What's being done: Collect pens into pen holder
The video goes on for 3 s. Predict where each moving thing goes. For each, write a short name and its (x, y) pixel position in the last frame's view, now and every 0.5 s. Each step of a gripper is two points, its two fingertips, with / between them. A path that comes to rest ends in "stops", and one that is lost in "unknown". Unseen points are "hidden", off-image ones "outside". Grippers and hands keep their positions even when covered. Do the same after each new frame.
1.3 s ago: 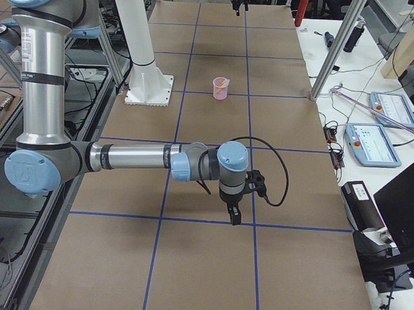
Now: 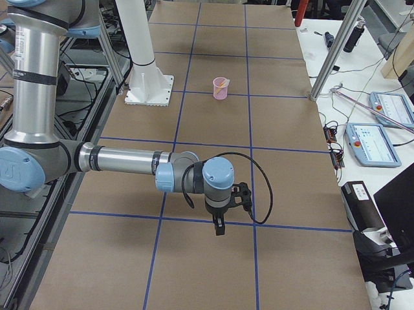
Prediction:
robot's right gripper: (215, 206)/(219, 230) (218, 202)/(222, 225) (220, 200)/(225, 223) (212, 207)/(215, 230) (210, 208)/(213, 232) (211, 207)/(214, 231) (212, 206)/(216, 229)

